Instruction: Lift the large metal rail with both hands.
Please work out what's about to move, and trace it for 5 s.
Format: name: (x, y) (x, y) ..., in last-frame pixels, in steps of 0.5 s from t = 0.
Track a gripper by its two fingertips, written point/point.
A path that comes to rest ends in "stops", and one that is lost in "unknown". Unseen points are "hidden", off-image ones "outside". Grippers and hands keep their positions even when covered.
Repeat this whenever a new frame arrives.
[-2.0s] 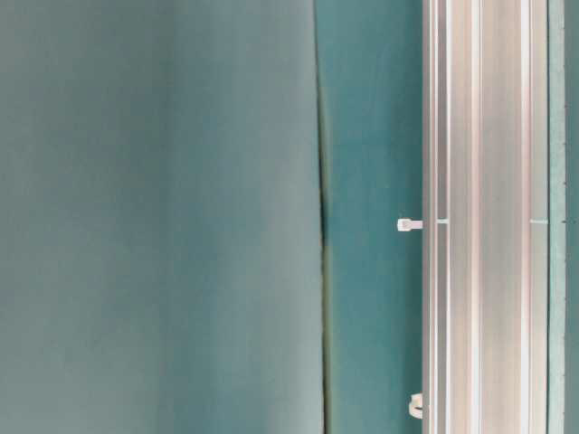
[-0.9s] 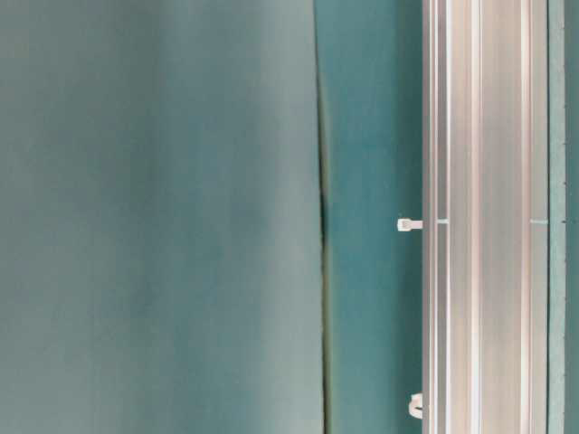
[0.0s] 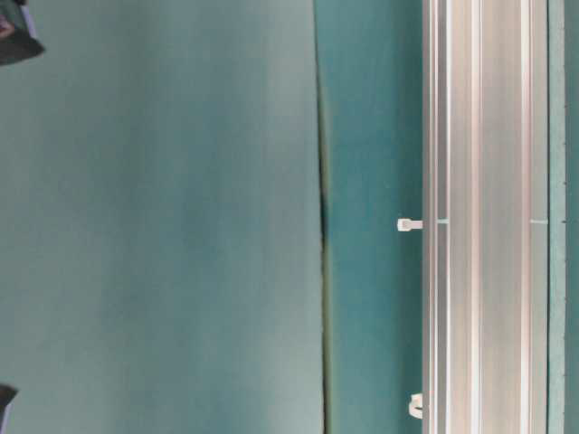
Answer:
large silver metal rail: (485, 222) (485, 222) (485, 222) (485, 222) (485, 222) (485, 219) (484, 215) (327, 207) (171, 200) (43, 193) hidden

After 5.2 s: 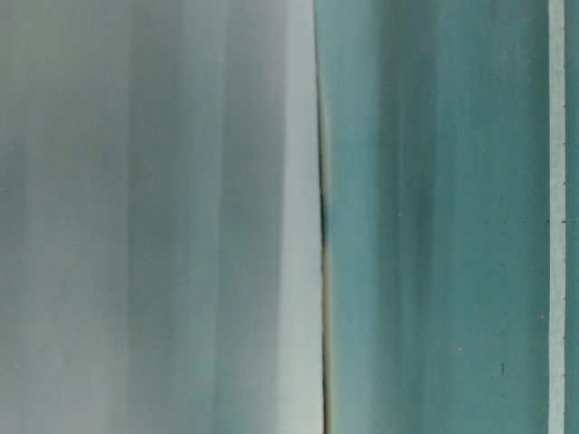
large silver metal rail: hidden hidden (43, 188) (156, 192) (312, 199) (404, 217) (451, 221) (471, 221) (482, 222) stops
left gripper: outside outside (61, 407)/(65, 418) (179, 404)/(186, 416) (333, 402)/(347, 417) (420, 410)/(440, 424) (465, 412)/(488, 426) (481, 412)/(505, 427) (489, 412)/(513, 428) stops

